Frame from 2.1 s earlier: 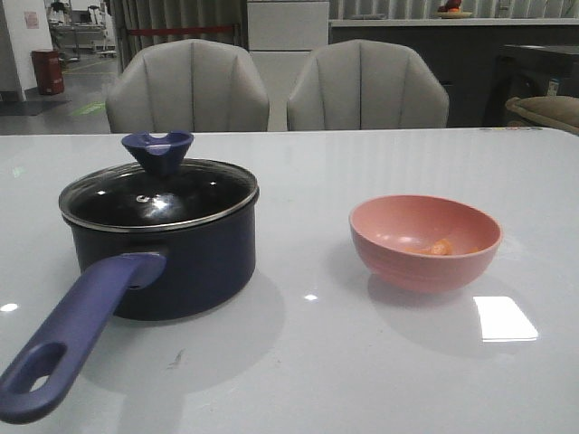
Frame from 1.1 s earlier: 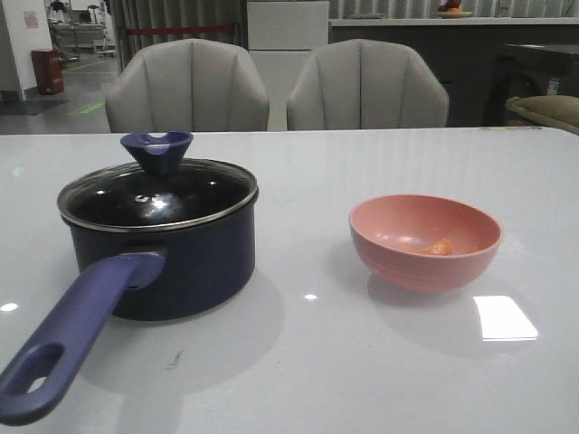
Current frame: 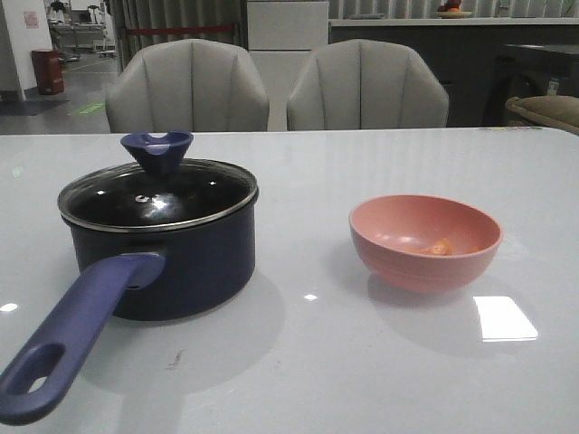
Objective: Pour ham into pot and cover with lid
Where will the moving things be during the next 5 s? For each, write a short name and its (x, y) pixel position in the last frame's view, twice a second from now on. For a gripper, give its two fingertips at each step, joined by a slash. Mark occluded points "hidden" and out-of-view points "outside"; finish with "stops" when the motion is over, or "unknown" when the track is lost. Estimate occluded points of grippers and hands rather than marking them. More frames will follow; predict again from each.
glass lid with blue knob: (158, 188) (158, 188) (158, 188) (159, 188) (160, 188) (161, 188) (132, 176) (42, 140) hidden hidden hidden
robot's left gripper: outside (16, 85)/(99, 82) (193, 128)/(266, 123) (232, 174)/(300, 175) (232, 204)/(302, 207) (243, 206)/(289, 207) (238, 189)/(284, 190) (106, 129)/(158, 136) outside outside/(2, 326) outside/(14, 324)

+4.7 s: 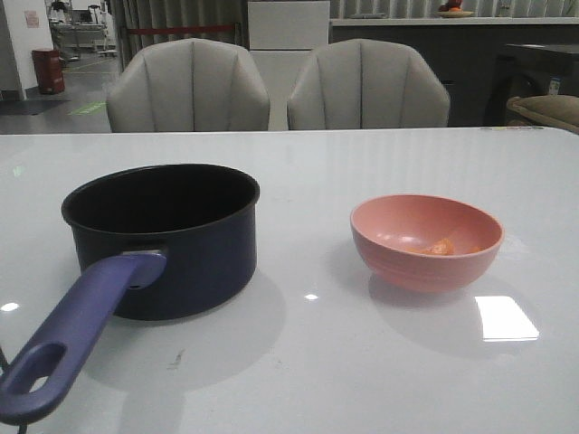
pink bowl: (426, 242) (426, 242) (426, 242) (426, 242) (426, 242) (426, 242) (426, 242) (426, 242) (426, 242) (422, 233) (393, 171)
ham slices: (436, 250) (436, 250) (436, 250) (436, 250) (436, 250) (436, 250) (436, 250) (436, 250) (436, 250) (431, 241) (400, 185)
robot's left gripper: outside/(3, 327) outside/(13, 301) outside/(28, 162) outside outside outside stops
robot's right gripper: outside outside outside outside outside outside outside outside outside (466, 143)/(514, 148) (453, 195)/(477, 197)

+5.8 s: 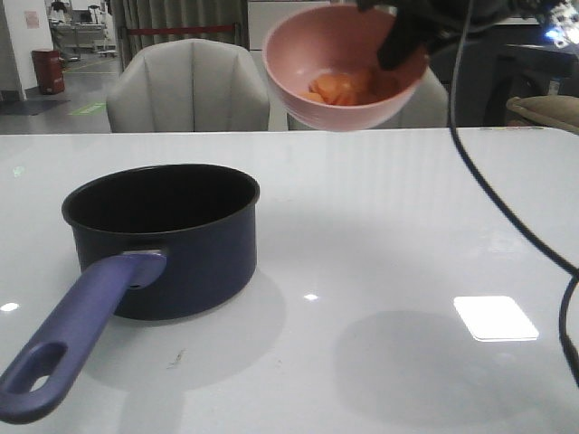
pink bowl: (346, 68) (199, 48) (169, 107) (162, 101) (156, 95) (200, 111) (312, 173) (424, 235) (448, 248) stops
ham slices: (348, 90) (208, 92) (189, 163) hidden hidden hidden hidden hidden hidden hidden hidden
robot's right gripper: outside outside outside outside (229, 17)/(247, 13) (287, 6)/(305, 9) (453, 94)/(468, 96) (481, 198)/(498, 200) (470, 157)/(503, 159) outside outside

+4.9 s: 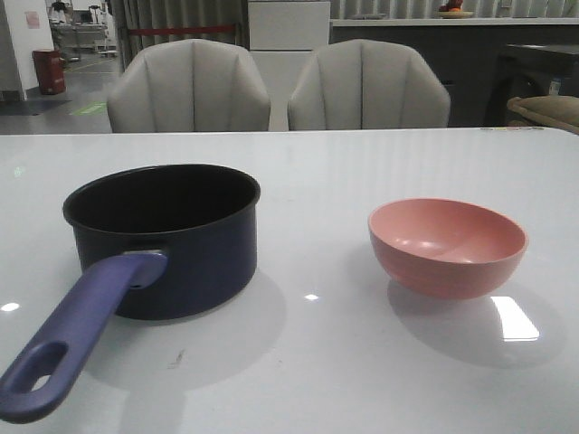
robot's left gripper: outside outside outside outside outside outside outside/(8, 316) outside/(4, 329) outside/(4, 327) outside outside

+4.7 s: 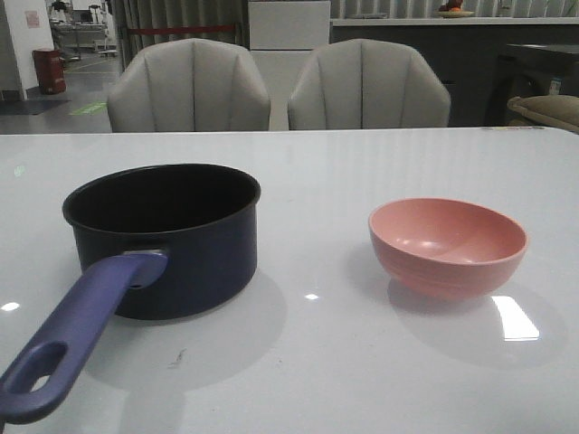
robot's left gripper: outside outside outside outside outside outside outside outside outside outside (79, 161)/(132, 161)

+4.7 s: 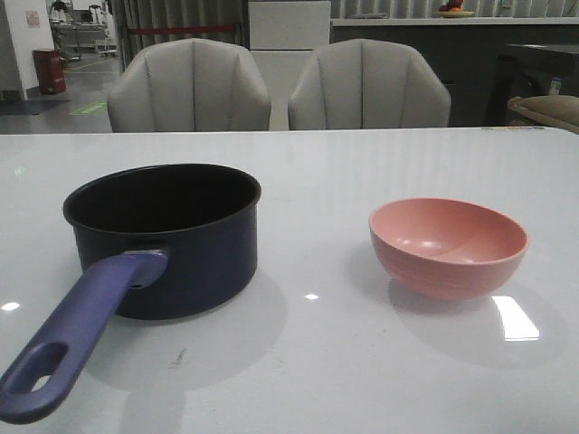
glass lid with blue knob: hidden (72, 118) (155, 166) (158, 170) (161, 174) (167, 184) stops
robot's left gripper: outside/(3, 272) (162, 158)/(209, 159) (233, 194)/(277, 198) (239, 199)/(283, 203) (238, 199)/(282, 203) (240, 213)/(292, 218) (232, 212)/(291, 219) (225, 203)/(284, 213) (214, 112)/(278, 116) (148, 61)/(228, 61) outside/(101, 67)

